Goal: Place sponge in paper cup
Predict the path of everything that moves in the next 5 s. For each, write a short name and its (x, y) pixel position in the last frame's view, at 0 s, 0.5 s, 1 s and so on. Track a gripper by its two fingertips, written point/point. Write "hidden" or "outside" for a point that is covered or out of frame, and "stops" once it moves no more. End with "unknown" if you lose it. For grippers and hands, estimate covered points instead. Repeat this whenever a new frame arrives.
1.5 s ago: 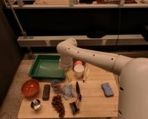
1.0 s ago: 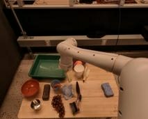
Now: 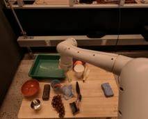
robot's right gripper: (68, 81)/(59, 69) (68, 81)/(59, 69) (72, 80)/(65, 66) (88, 81)/(83, 64) (94, 82)/(90, 65) (94, 82)/(92, 66) (105, 83)/(108, 68) (115, 86)/(123, 74) (114, 88)/(122, 76) (110, 95)/(118, 85) (105, 99)/(112, 88)

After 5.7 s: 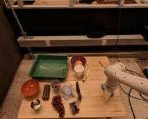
blue sponge: (108, 90) (108, 90) (108, 90) (107, 90) (103, 84) (100, 80) (98, 78) (94, 74) (89, 70) (86, 71) (85, 71)
robot's right gripper: (105, 98)/(112, 87) (103, 94)/(110, 83) (102, 91)/(110, 82) (104, 89)/(107, 86) (100, 82)/(103, 79) (98, 77)/(100, 74) (97, 77)/(99, 74) (91, 70)/(92, 67) (86, 67)/(87, 64) (85, 70)/(86, 66) (82, 70)/(84, 66)

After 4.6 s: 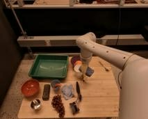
blue sponge: (86, 71) (84, 71) (83, 70) (83, 68) (83, 67) (82, 67) (81, 67) (80, 67) (80, 67) stops
robot's right gripper: (84, 70)/(86, 66) (82, 70)/(83, 66) (81, 69)/(82, 65) (81, 67)/(82, 63) (81, 66)/(82, 63) (79, 66)/(81, 63) (78, 66)/(79, 63) (78, 66)/(79, 63) (78, 66)/(79, 63) stops

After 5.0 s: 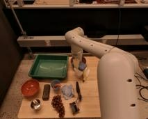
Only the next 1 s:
robot's right gripper: (77, 65)/(79, 62) (77, 66)/(79, 61) (75, 69)/(80, 58)

